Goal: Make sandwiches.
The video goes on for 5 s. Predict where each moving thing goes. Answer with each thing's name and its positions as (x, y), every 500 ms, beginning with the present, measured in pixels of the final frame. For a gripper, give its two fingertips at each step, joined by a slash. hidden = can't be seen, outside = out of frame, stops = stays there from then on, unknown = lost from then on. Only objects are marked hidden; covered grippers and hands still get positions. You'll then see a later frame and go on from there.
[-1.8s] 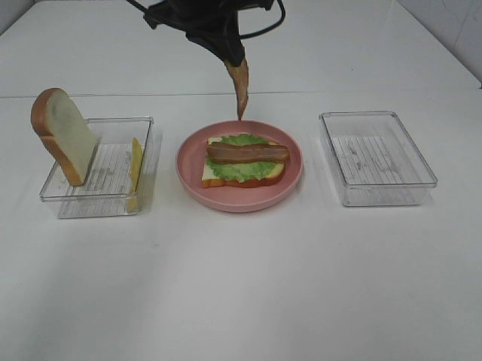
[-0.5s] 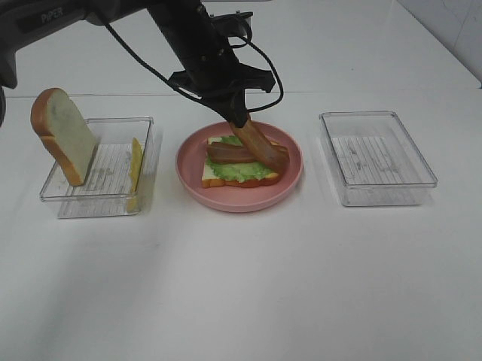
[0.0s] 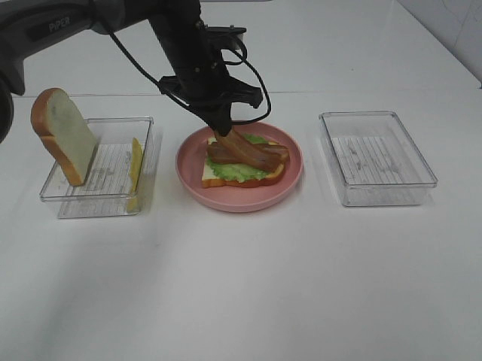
yellow cheese slice: (135, 172) (135, 172) (135, 172) (135, 172) (135, 172) (135, 172) (135, 172) (134, 170) (138, 155) (182, 78) (221, 103)
black gripper: (221, 135)/(227, 135) (193, 127)/(245, 137) (158, 74)/(226, 82) (69, 113)/(150, 119) (84, 147)/(161, 149) (99, 167)/(161, 167) (114, 171)/(147, 171) (125, 169)/(138, 169) (137, 149)/(141, 151) (180, 73)/(185, 75) (220, 98)/(225, 99)

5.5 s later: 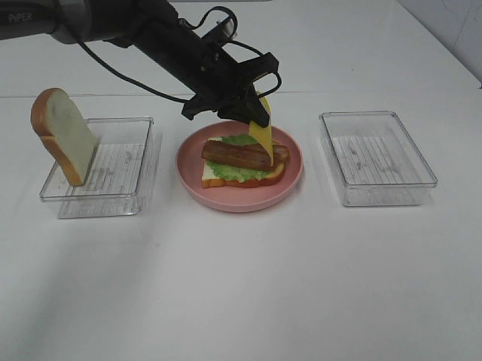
yellow cheese slice: (261, 129) (257, 137) (252, 144) (245, 150) (240, 154) stops
black gripper: (262, 125)/(267, 125) (252, 133)/(257, 132) (241, 140)/(249, 137) (223, 142)/(256, 134) (195, 134)/(252, 124) (151, 90)/(220, 85) (53, 55)/(129, 50) (1, 70)/(73, 71) (10, 118)/(79, 119) (30, 133)/(71, 132) (42, 128)/(66, 133)

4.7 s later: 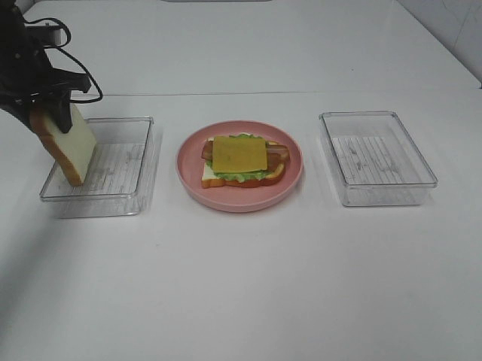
white bread slice: (65, 137) (66, 133) (72, 66) (192, 63) (241, 102) (246, 127) (246, 138) (243, 141) (238, 147) stops
black gripper: (37, 134)/(66, 133) (44, 121)/(66, 128) (48, 57)/(70, 62) (165, 65)/(184, 62) (217, 107)/(235, 102) (222, 132)/(241, 126) (218, 142)/(244, 132) (210, 144)/(246, 129) (188, 136)/(232, 121) (129, 95)/(185, 93) (52, 66)/(111, 69)

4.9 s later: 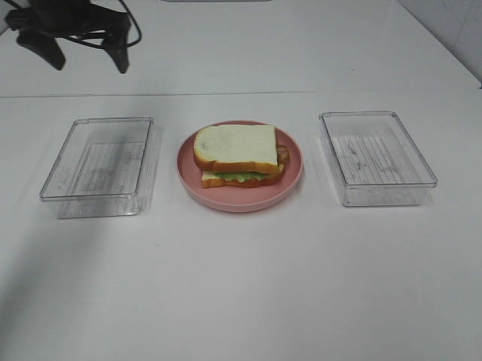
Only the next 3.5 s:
black gripper: (60, 70)/(123, 73) (0, 41)/(38, 44) outside outside outside outside outside outside

